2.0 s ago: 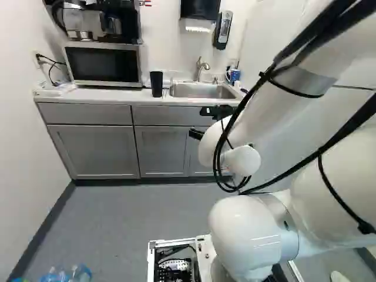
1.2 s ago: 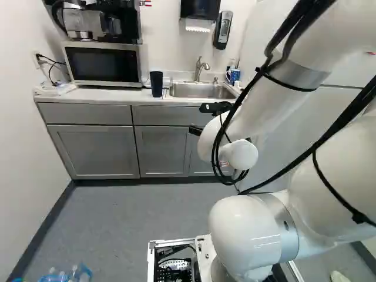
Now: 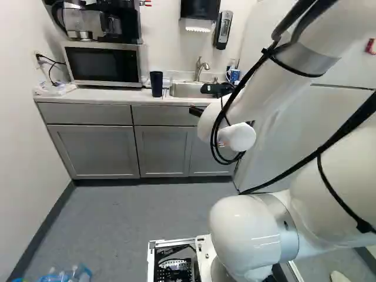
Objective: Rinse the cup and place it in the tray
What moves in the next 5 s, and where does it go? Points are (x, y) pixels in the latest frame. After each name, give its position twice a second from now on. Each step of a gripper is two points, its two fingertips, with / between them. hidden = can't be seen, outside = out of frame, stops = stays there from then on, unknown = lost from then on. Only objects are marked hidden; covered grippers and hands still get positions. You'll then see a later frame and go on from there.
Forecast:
black robot gripper: (192, 107)/(225, 108) (192, 99)/(225, 100) (192, 91)/(224, 93) (192, 85)/(224, 86) (191, 78)/(223, 80) (191, 73)/(223, 74) (190, 68)/(222, 70) (190, 63)/(222, 65) (190, 59)/(222, 61) (191, 55)/(222, 57) (191, 52)/(222, 54)

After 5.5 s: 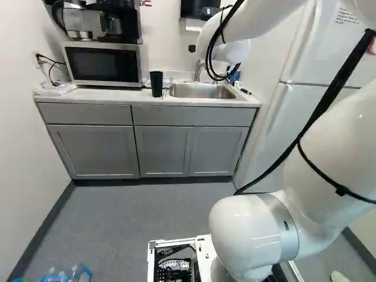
dark plastic cup: (156, 84) (156, 84) (154, 85) (150, 87) (145, 89) (148, 91) (152, 92) (150, 94) (144, 96) (140, 99) (140, 99)
metal faucet handle: (199, 61) (199, 61) (199, 61) (198, 62) (198, 62) (203, 63) (210, 63) stops

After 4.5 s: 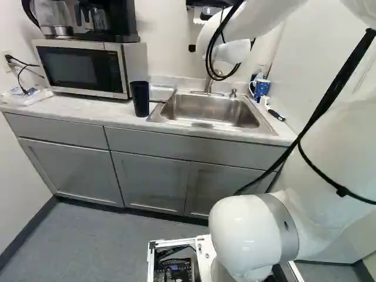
black robot gripper: (191, 48)/(222, 50) (191, 48)/(222, 50) (191, 50)/(222, 52) (191, 53)/(221, 54) (192, 56)/(221, 58) (192, 61)/(220, 62) (192, 63)/(220, 64) (192, 62)/(219, 63) (191, 60)/(218, 61) stops

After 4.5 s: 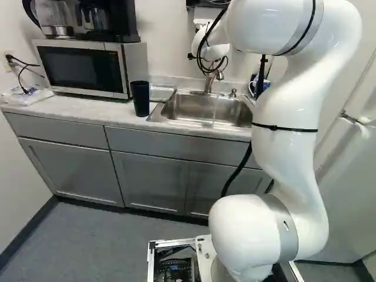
black robot gripper: (190, 58)/(217, 59) (192, 59)/(220, 60) (195, 59)/(222, 60) (197, 59)/(225, 61) (201, 64)/(229, 65) (204, 68)/(234, 70) (205, 77)/(234, 78) (205, 86)/(234, 88) (205, 94)/(233, 95) (202, 96)/(231, 97) (194, 96)/(222, 97)

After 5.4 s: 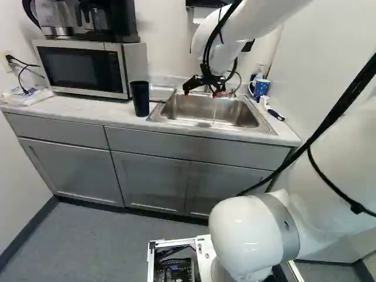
black robot gripper: (186, 97)/(214, 97) (177, 98)/(204, 96) (167, 98)/(194, 95) (156, 99)/(184, 95) (145, 100)/(174, 95) (134, 101)/(163, 96) (129, 101)/(158, 97) (127, 102)/(156, 97) (123, 102)/(153, 98) (123, 103)/(153, 100) (125, 103)/(155, 101)

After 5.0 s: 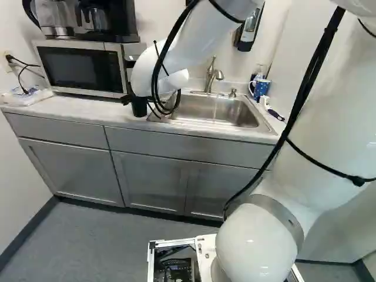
dark plastic cup: (138, 99) (138, 99) (138, 99) (138, 99) (138, 99) (139, 98) (140, 98) (143, 93) (152, 86) (162, 83) (172, 80)
black robot gripper: (125, 103)/(155, 101) (125, 103)/(156, 102) (124, 103)/(155, 102) (123, 102)/(155, 101) (124, 100)/(154, 100) (126, 99)/(153, 99) (128, 98)/(151, 98) (131, 93)/(153, 93) (141, 86)/(163, 86) (151, 82)/(173, 82) (161, 78)/(183, 79)

